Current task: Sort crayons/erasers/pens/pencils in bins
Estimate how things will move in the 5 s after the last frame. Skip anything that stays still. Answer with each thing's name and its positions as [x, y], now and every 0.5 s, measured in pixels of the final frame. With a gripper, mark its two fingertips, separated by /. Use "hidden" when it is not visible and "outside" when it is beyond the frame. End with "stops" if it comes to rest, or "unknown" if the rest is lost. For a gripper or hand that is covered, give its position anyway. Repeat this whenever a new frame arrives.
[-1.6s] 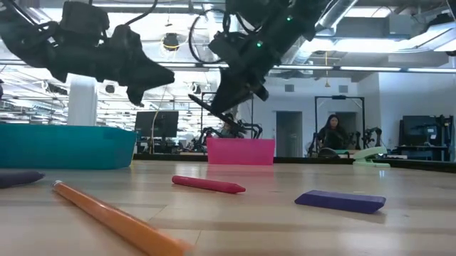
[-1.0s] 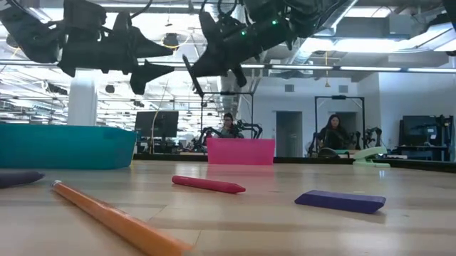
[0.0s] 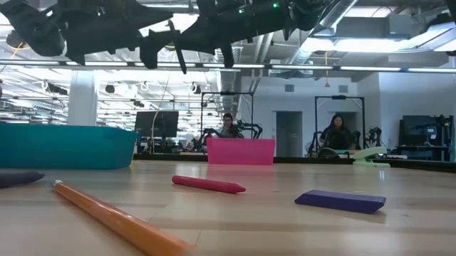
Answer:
black pen: [178, 47] [182, 46] [187, 45] [160, 73] [111, 107] [107, 127] hidden hidden hidden hidden hidden
robot's left gripper: [179, 31]/[173, 15] [178, 20]/[178, 18] [191, 15]/[190, 14] [176, 59]/[177, 58] [130, 103]/[131, 103] [123, 133]/[125, 133] [124, 133]/[129, 133] [152, 84]/[152, 84] [150, 69]/[150, 69] [160, 68]/[160, 68] [180, 60]/[180, 60]
robot's right gripper: [176, 41]/[177, 43] [175, 39]/[177, 42] [200, 62]/[208, 70] [227, 101]/[227, 101] [241, 72]/[241, 72] [242, 73]/[242, 73] [243, 71]/[243, 71] [259, 78]/[259, 78] [266, 74]/[265, 74] [257, 77]/[257, 77] [252, 85]/[252, 85]

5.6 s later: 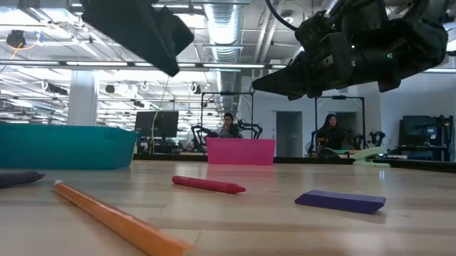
orange pencil: [128, 225] [128, 225] [128, 225] [128, 225] [137, 222] [165, 205] [157, 168] [187, 138] [220, 152] [254, 165] [274, 174]
robot's left gripper: [174, 73]/[169, 71] [130, 120]/[106, 116] [115, 127]/[86, 124] [82, 182]/[39, 188] [70, 191]/[54, 195] [55, 190]/[51, 191] [90, 155]/[89, 156] [134, 118]/[134, 118] [150, 110]/[150, 110] [133, 142]/[133, 142] [168, 43]/[168, 43]
robot's right gripper: [254, 84]/[254, 84] [255, 89]/[255, 89] [255, 89]/[255, 89] [255, 90]/[255, 90] [255, 90]/[255, 90] [255, 90]/[255, 90] [255, 90]/[255, 90] [247, 85]/[247, 86] [228, 119]/[229, 135] [252, 146]/[258, 149] [298, 167]/[304, 167]

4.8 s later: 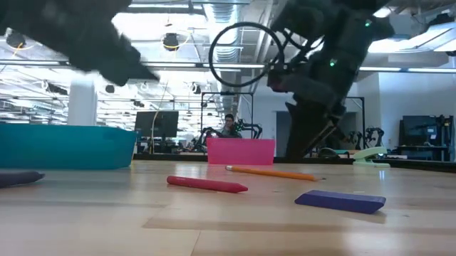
orange pencil: [274, 174] [274, 174] [274, 174] [274, 174] [274, 174] [270, 174] [260, 169] [235, 153] [201, 109] [188, 82] [188, 75]
robot's left gripper: [158, 82]/[158, 82] [173, 47]/[173, 47] [178, 53]/[178, 53] [178, 54]/[178, 54] [179, 60]/[179, 60] [178, 63]/[178, 63] [173, 63]/[173, 62] [162, 82]/[164, 72] [168, 95]/[175, 68] [178, 75]/[183, 49] [182, 56]/[183, 52]
robot's right gripper: [286, 160]/[292, 160] [300, 169]/[307, 169] [300, 168]/[308, 169] [285, 150]/[294, 152] [292, 170]/[301, 168] [290, 192]/[296, 187] [290, 186]/[292, 185] [254, 163]/[255, 163] [209, 115]/[211, 117] [195, 87]/[197, 90] [192, 79]/[194, 81]

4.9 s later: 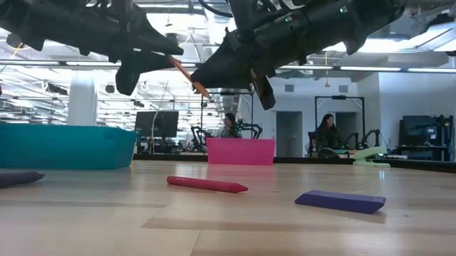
orange pencil: [188, 75] [187, 71] [183, 68] [83, 93] [80, 120] hidden hidden hidden hidden hidden hidden
robot's left gripper: [181, 63]/[182, 53] [186, 38]/[186, 37] [197, 31]/[197, 31] [113, 86]/[113, 86] [101, 123]/[100, 123] [100, 121]/[97, 121] [138, 82]/[138, 81] [153, 43]/[153, 43] [153, 44]/[153, 44] [152, 50]/[152, 50] [151, 54]/[151, 54]
robot's right gripper: [192, 78]/[194, 81] [190, 77]/[197, 87] [190, 83]/[208, 105] [197, 88]/[201, 93] [198, 89]/[199, 91] [198, 89]/[199, 90] [217, 118]/[217, 118] [294, 153]/[294, 153] [384, 147]/[373, 161] [342, 199]/[341, 186] [344, 209]/[344, 197]

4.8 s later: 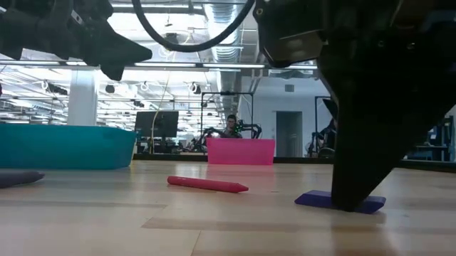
purple eraser: [341, 201] [340, 201] [336, 199] [286, 165] [224, 124] [173, 89] [159, 77] [153, 69] [145, 70] [135, 74] hidden
robot's left gripper: [151, 54]/[151, 54] [151, 54]/[151, 54] [151, 53]/[150, 53] [149, 53]/[148, 49] [141, 84]/[143, 63] [151, 90]/[154, 67] [153, 83]/[155, 63] [156, 71]/[156, 70] [160, 83]/[160, 81] [123, 66]/[122, 65] outside
robot's right gripper: [341, 210]/[341, 196] [346, 230]/[346, 214] [351, 241]/[346, 230] [301, 165]/[300, 163] [232, 144]/[233, 143] [171, 85]/[173, 85] [157, 73]/[160, 74] [156, 72]/[161, 73] [190, 49]/[199, 50] [229, 80]/[229, 80] [239, 96]/[239, 95]

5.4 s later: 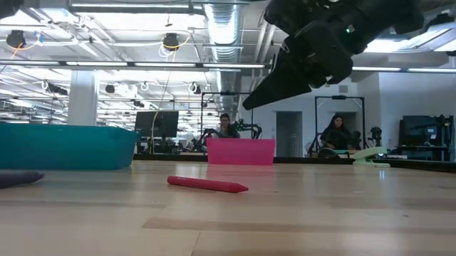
red crayon: [207, 185] [207, 185] [207, 185] [207, 185] [207, 185] [207, 185] [202, 184] [203, 184] [203, 184] [210, 182] [220, 177]
robot's left gripper: outside outside outside outside [110, 13]/[110, 13] [128, 39]/[128, 39] stops
robot's right gripper: [245, 105]/[245, 105] [248, 109]/[248, 109] [269, 98]/[269, 98] [261, 80]/[261, 80] [252, 108]/[253, 109] [229, 147]/[243, 150] [222, 181]/[236, 177] [210, 181]/[214, 172] [225, 193]/[222, 185] [239, 195]/[237, 192] [236, 186]/[237, 185]

